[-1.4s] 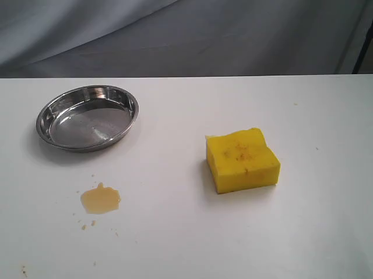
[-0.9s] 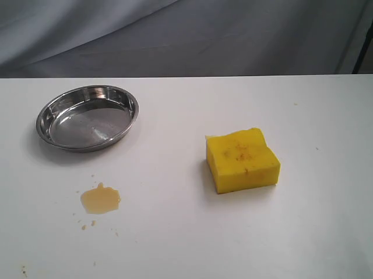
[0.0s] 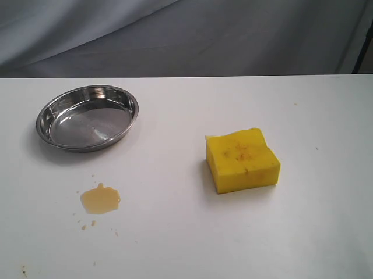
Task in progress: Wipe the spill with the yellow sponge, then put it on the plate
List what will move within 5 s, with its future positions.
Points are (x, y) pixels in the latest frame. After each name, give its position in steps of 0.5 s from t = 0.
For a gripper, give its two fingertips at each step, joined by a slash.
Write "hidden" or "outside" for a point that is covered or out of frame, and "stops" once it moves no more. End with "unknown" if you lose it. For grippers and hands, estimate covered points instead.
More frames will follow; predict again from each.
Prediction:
yellow sponge: (242, 160) (242, 160) (242, 160) (242, 160) (242, 160) (242, 160) (242, 160) (242, 160) (242, 160) (242, 160) (233, 152)
robot's right gripper: outside outside outside (327, 47)/(327, 47) (217, 103)/(217, 103) (190, 119)/(190, 119) (185, 101)/(185, 101) (226, 113)/(226, 113) (239, 145)/(253, 134) (240, 158)/(277, 136) (229, 163)/(238, 159)

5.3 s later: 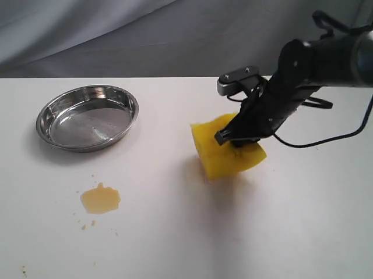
yellow sponge: (227, 146) (198, 170) (168, 193) (116, 208) (91, 198) (92, 191) (94, 215) (97, 227) (92, 180) (108, 207) (87, 205)
robot's right gripper: (230, 145)/(234, 143) (236, 139)/(239, 137) (190, 188)/(192, 187) (122, 208)/(125, 206) (77, 169)/(80, 168) (100, 193)/(103, 191) (104, 217)/(106, 215) (104, 218)/(106, 216) (99, 165)/(100, 162) (120, 211)/(121, 209) (79, 221)/(81, 219)

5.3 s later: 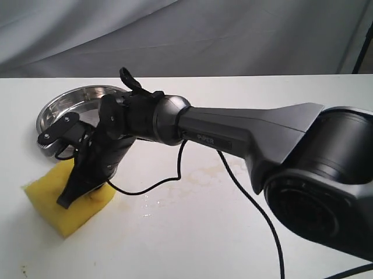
yellow sponge: (69, 196) (132, 171) (86, 234) (73, 194) (105, 173) (119, 178) (126, 189) (140, 194) (184, 174) (228, 155) (123, 176)
robot's right gripper: (77, 188)/(79, 185) (139, 173)/(140, 171) (90, 230)/(91, 228) (72, 187)/(74, 184) (122, 162)/(123, 160) (111, 219)/(111, 216) (82, 222)/(82, 219) (155, 179)/(156, 177) (221, 146)/(221, 144) (227, 153)/(228, 151) (107, 171)/(108, 169)

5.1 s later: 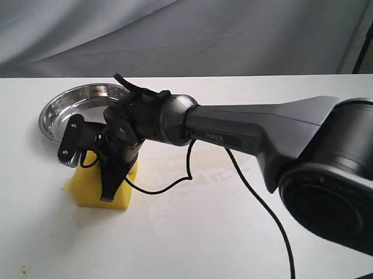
yellow sponge: (103, 180) (90, 108) (109, 94) (111, 57) (89, 72) (98, 84) (92, 92) (93, 99) (94, 106) (95, 111) (95, 111)
robot's right gripper: (103, 170)/(104, 168) (100, 99)/(101, 96) (118, 88)/(119, 86) (122, 61)/(124, 61) (97, 79)/(99, 79) (105, 91)/(107, 90) (99, 97)/(101, 97) (86, 104)/(109, 97) (76, 101)/(113, 89) (60, 64)/(90, 47) (100, 77)/(119, 64)

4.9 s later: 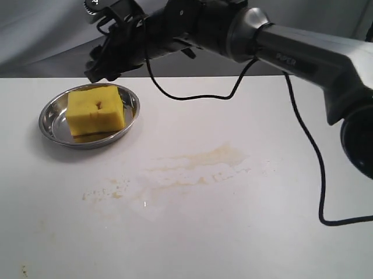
robot's right gripper: (86, 71)/(108, 56) (154, 94)/(165, 87) (226, 95)/(226, 95) (311, 90)/(311, 90) (364, 101)/(364, 101) (259, 126)/(259, 126) (249, 128)/(249, 128) (252, 121)/(252, 121) (350, 64)/(350, 64) outside outside

